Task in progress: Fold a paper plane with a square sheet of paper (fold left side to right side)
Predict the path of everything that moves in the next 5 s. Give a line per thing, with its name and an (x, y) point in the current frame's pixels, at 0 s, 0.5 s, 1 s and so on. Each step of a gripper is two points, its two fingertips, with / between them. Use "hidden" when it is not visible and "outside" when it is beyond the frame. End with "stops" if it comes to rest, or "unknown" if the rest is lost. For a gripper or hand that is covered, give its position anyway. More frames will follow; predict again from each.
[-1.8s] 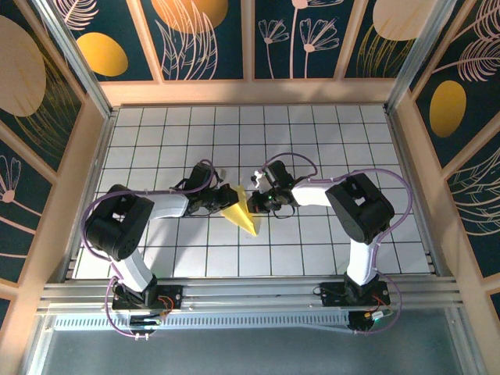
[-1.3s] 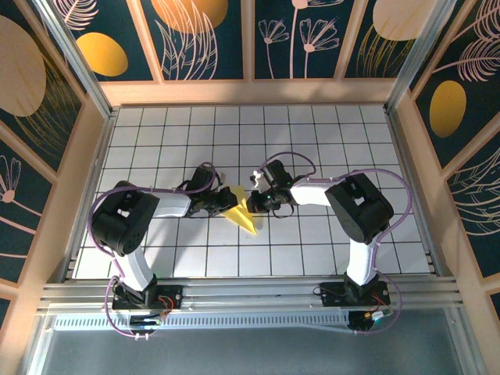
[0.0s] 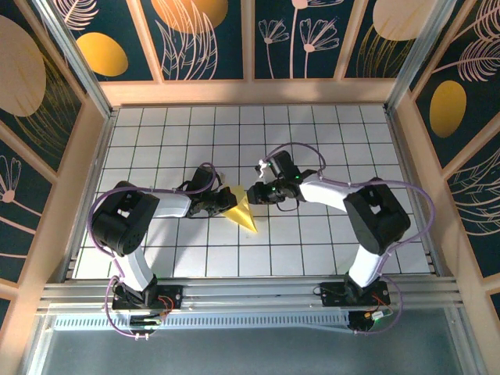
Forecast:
robot's right gripper: (248, 200)/(253, 200) (250, 222)/(250, 222) (248, 226)/(248, 226) (251, 230)/(251, 230) (251, 230)/(251, 230) (252, 231)/(252, 231) (252, 231)/(252, 231) (252, 231)/(252, 231) (252, 232)/(252, 232) (255, 235)/(255, 235) (254, 228)/(254, 228)

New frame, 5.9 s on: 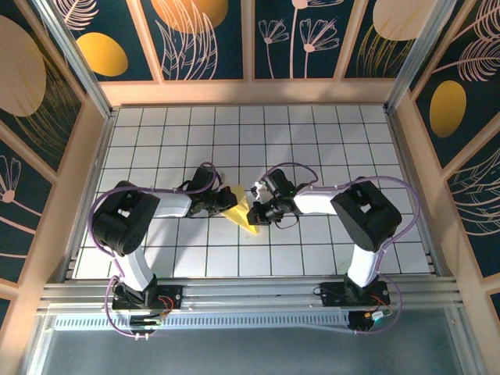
robot's left gripper: (235, 203)/(235, 203) (235, 203)/(235, 203) (234, 192)/(235, 192) (242, 203)/(242, 203) (245, 208)/(245, 208) (245, 207)/(245, 206) (236, 196)/(237, 196) (226, 184)/(227, 184) (213, 177)/(213, 176) (240, 195)/(241, 195) (240, 198)/(240, 198)

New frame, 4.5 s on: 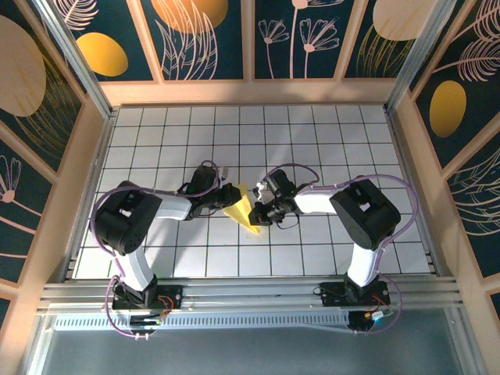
yellow folded paper: (240, 206) (241, 205) (240, 205) (240, 205) (240, 205) (240, 205) (239, 205) (239, 205) (238, 204) (238, 204) (252, 171)
robot's left gripper: (240, 195)/(241, 195) (240, 198)/(240, 198) (239, 197)/(239, 197) (239, 197)/(239, 197) (239, 197)/(239, 197) (239, 197)/(239, 197) (239, 196)/(239, 196) (236, 188)/(242, 185) (215, 187)/(224, 182) (210, 187)/(220, 182) (217, 176)/(226, 171)
robot's right gripper: (251, 225)/(251, 225) (251, 224)/(251, 224) (249, 219)/(249, 219) (241, 213)/(241, 213) (241, 213)/(241, 213) (242, 218)/(242, 218) (248, 227)/(248, 227) (254, 209)/(262, 210) (245, 208)/(254, 208) (245, 206)/(245, 206) (256, 180)/(257, 180)

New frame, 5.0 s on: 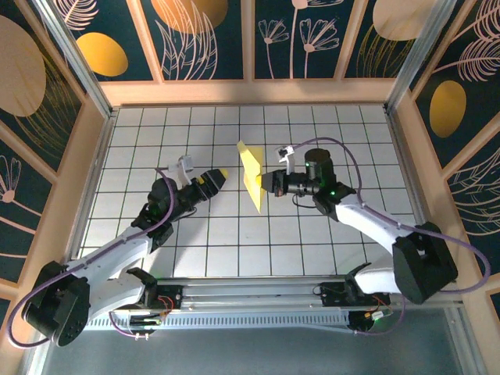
yellow folded paper: (252, 171) (246, 172) (244, 172) (245, 169) (248, 167) (251, 164) (254, 168) (258, 189) (263, 196) stops
robot's left gripper: (217, 176)/(225, 171) (237, 172)/(240, 172) (241, 172)/(241, 172) (241, 168)/(241, 168) (246, 168)/(246, 168) (244, 167)/(247, 167) (200, 165)/(211, 162) (180, 178)/(193, 171) (184, 180)/(198, 174) (221, 191)/(233, 185) (246, 192)/(255, 186)
robot's right gripper: (256, 180)/(257, 180) (254, 181)/(254, 181) (253, 183)/(253, 182) (264, 184)/(270, 180) (254, 188)/(257, 185) (255, 179)/(255, 178) (258, 173)/(258, 173) (269, 195)/(269, 195) (257, 201)/(270, 194) (281, 183)/(303, 184) (297, 179)/(317, 185)

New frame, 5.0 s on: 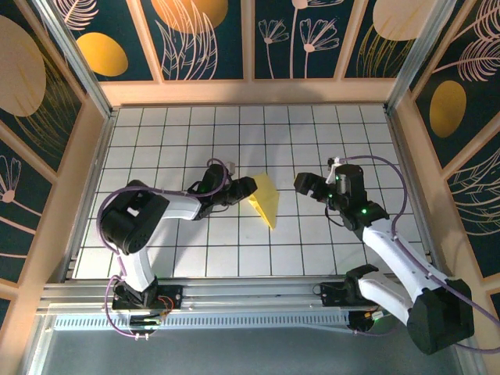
yellow folded paper: (264, 197) (261, 199) (259, 201) (258, 205) (259, 207) (259, 208) (264, 211) (263, 210) (266, 211) stops
robot's left gripper: (246, 192)/(256, 186) (256, 187)/(256, 187) (250, 192)/(250, 192) (252, 194)/(252, 194) (252, 196)/(252, 196) (245, 197)/(250, 197) (243, 198)/(253, 200) (269, 222)/(282, 229) (261, 221)/(270, 226) (264, 223)/(265, 223) (266, 225)/(266, 225)
robot's right gripper: (298, 179)/(317, 185) (297, 182)/(316, 188) (275, 203)/(288, 204) (262, 208)/(269, 206) (262, 192)/(265, 191) (264, 189)/(265, 189) (272, 194)/(272, 194) (271, 192)/(271, 192) (271, 192)/(271, 192) (272, 193)/(273, 194) (294, 178)/(305, 183)

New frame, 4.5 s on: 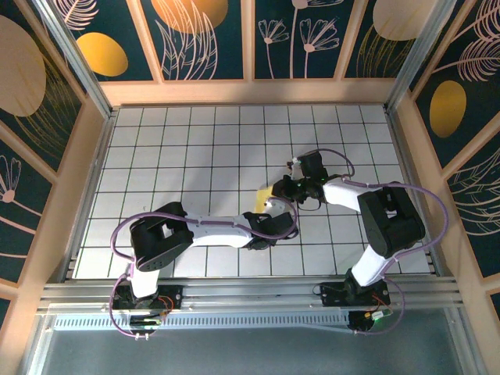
robot's left gripper: (264, 223)/(265, 223) (266, 225)/(266, 225) (269, 221)/(269, 221) (276, 220)/(276, 220) (277, 220)/(277, 220) (278, 219)/(278, 219) (277, 222)/(278, 221) (271, 220)/(274, 216) (272, 216)/(274, 214) (272, 216)/(272, 216) (270, 216)/(270, 216)
robot's right gripper: (272, 193)/(273, 194) (293, 178)/(304, 183) (295, 198)/(306, 202) (286, 201)/(295, 205) (279, 206)/(287, 210) (276, 204)/(283, 208) stops

